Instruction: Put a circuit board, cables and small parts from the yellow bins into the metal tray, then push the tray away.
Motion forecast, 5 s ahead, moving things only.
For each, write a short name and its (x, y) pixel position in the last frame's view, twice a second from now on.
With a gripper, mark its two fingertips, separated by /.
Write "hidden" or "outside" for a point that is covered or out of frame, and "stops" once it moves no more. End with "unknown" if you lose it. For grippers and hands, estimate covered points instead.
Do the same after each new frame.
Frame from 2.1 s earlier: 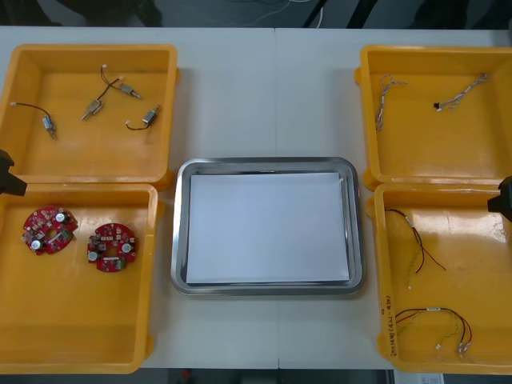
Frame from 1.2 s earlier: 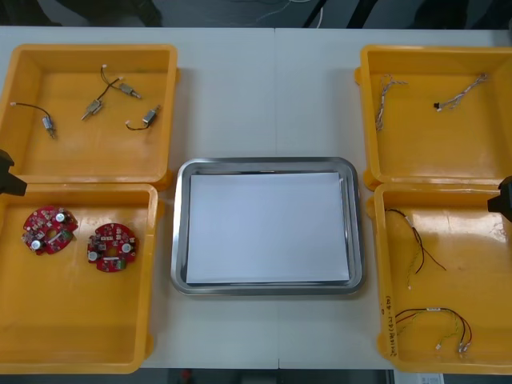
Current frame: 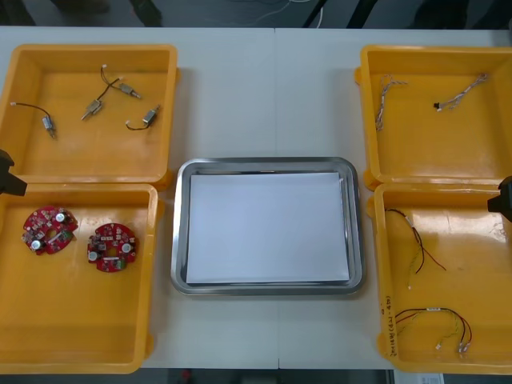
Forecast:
robot's left gripper: (23, 192)/outside (23, 192)/outside (23, 192)/outside (23, 192)/outside (23, 192)/outside (22, 199)/outside (21, 212)/outside (24, 216)/outside (39, 224)/(10, 224) (47, 233)/(20, 233) (53, 241)/(26, 240)
robot's right gripper: (489, 208)/outside (489, 208)/outside (489, 208)/outside (489, 208)/outside (489, 208)/outside (491, 207)/outside (493, 207)/outside (494, 224)/outside (469, 250)/(497, 266) (457, 276)/(479, 301) (452, 300)/(475, 326)

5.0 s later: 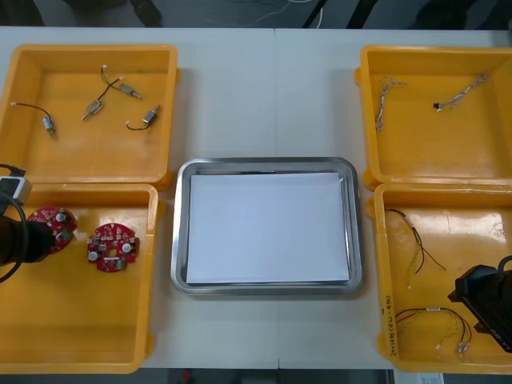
round red circuit board: (50, 230) (50, 230) (50, 230) (50, 229) (50, 227) (50, 232) (43, 252) (39, 275) (38, 286) stops
red, black and yellow cable: (439, 323) (439, 323) (439, 323) (439, 324) (440, 325) (445, 329) (456, 310) (463, 288) (464, 273) (463, 269) (463, 269)
robot's left gripper: (53, 241)/(26, 240) (56, 243)/(29, 242) (59, 247)/(32, 245) (56, 246)/(35, 244) (49, 244)/(42, 244) (49, 251)/(41, 250) (38, 269)/(30, 268) (36, 301)/(29, 301) (34, 304)/(26, 304) (38, 310)/(30, 309) (49, 307)/(21, 305)
robot's right gripper: (452, 300)/(475, 326) (446, 296)/(466, 322) (443, 305)/(461, 330) (441, 305)/(458, 330) (446, 313)/(453, 322) (452, 315)/(453, 316) (473, 291)/(473, 292) (485, 264)/(485, 265) (482, 257)/(484, 260) (485, 252)/(505, 276) (476, 232)/(494, 256)

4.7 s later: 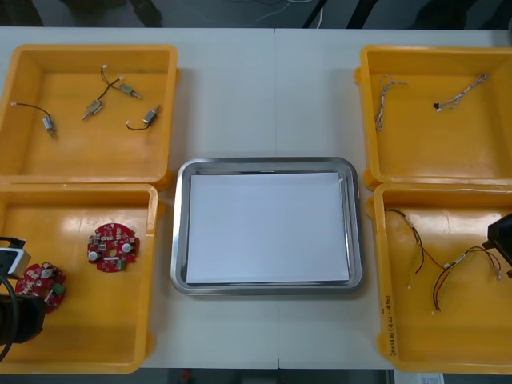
red, black and yellow cable: (463, 269) (463, 269) (463, 269) (463, 269) (463, 269) (463, 269) (464, 270) (480, 267) (499, 259) (496, 244) (483, 217)
robot's left gripper: (40, 309)/(28, 308) (49, 308)/(22, 305) (32, 308)/(2, 306) outside outside (4, 251)/outside (24, 255)/outside (42, 261)/(15, 280) (60, 262)/(35, 281) (74, 262)/(50, 279) (72, 274)/(48, 292)
robot's right gripper: (486, 247)/(507, 271) (465, 233)/(483, 257) (458, 236)/(473, 260) (453, 243)/(467, 266) (445, 248)/(459, 271) (447, 251)/(460, 275) (453, 265)/(454, 266) (490, 259)/(491, 260) (510, 235)/(510, 236) (497, 222)/(498, 223) (469, 208)/(471, 208)

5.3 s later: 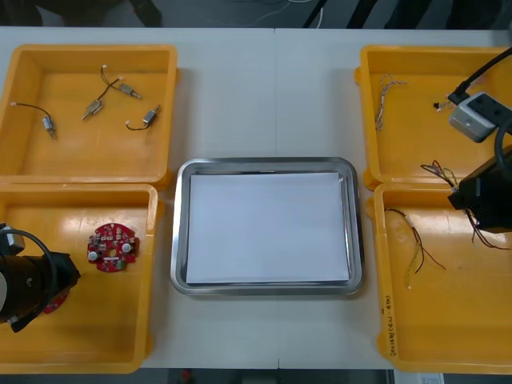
round red circuit board: (42, 289) hidden hidden hidden (38, 288) (23, 286) (17, 254) (38, 210) (97, 194) hidden hidden
red, black and yellow cable: (464, 205) (446, 205) (428, 205) (410, 206) stops
robot's left gripper: (74, 276)/(50, 293) (75, 281)/(51, 297) (74, 281)/(50, 298) (65, 287)/(60, 291) (62, 288)/(59, 291) (37, 300)/(33, 303) (26, 265)/(22, 268) (55, 224)/(51, 225) (111, 213)/(106, 213) (162, 216)/(158, 215) (201, 235)/(196, 234)
robot's right gripper: (449, 201)/(451, 200) (419, 205)/(419, 203) (405, 202)/(406, 200) stops

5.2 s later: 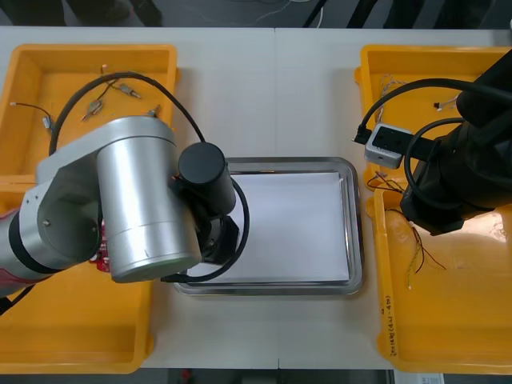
red, black and yellow cable: (411, 204) (411, 204) (411, 203) (411, 203) (405, 206) (378, 217) (351, 227) (325, 237) (308, 253) hidden hidden
robot's left gripper: (209, 247)/(205, 247) (226, 259)/(223, 259) (229, 266)/(225, 266) (237, 266)/(218, 265) (242, 263)/(215, 261) (227, 241)/(198, 241) (175, 189)/(145, 196) (108, 145)/(77, 157) (68, 136)/(36, 146) (44, 121)/(14, 129) (41, 113)/(14, 123)
robot's right gripper: (407, 202)/(408, 200) (408, 201)/(408, 199) (408, 201)/(408, 199) (408, 201)/(408, 199) (401, 204)/(401, 203) (388, 216)/(388, 214) (360, 226)/(360, 225) (317, 233)/(318, 232) (312, 249)/(312, 247) (296, 252)/(296, 251) (288, 253)/(288, 251)

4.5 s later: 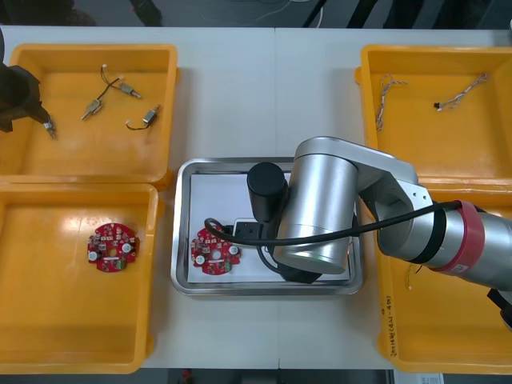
small silver solenoid with wire: (42, 118) (42, 118) (42, 118) (42, 118) (42, 118) (42, 118) (42, 118) (42, 118) hidden (37, 121) (26, 106)
robot's left gripper: (44, 121)/(14, 129) (41, 113)/(14, 123) (35, 122)/(8, 130) (38, 109)/(13, 119) (53, 122)/(29, 130) (61, 129)/(37, 136) (61, 132)/(38, 139) (65, 131)/(42, 138) (58, 134)/(53, 135) (57, 138)/(51, 139) (37, 115)/(29, 116)
robot's right gripper: (296, 252)/(296, 251) (288, 253)/(288, 251) (293, 261)/(295, 247) (293, 261)/(297, 236) (299, 223)/(310, 199) (316, 166)/(335, 144) (380, 121)/(404, 104) (427, 109)/(455, 99) (449, 105)/(479, 100) (456, 107)/(486, 104) (458, 88)/(487, 87)

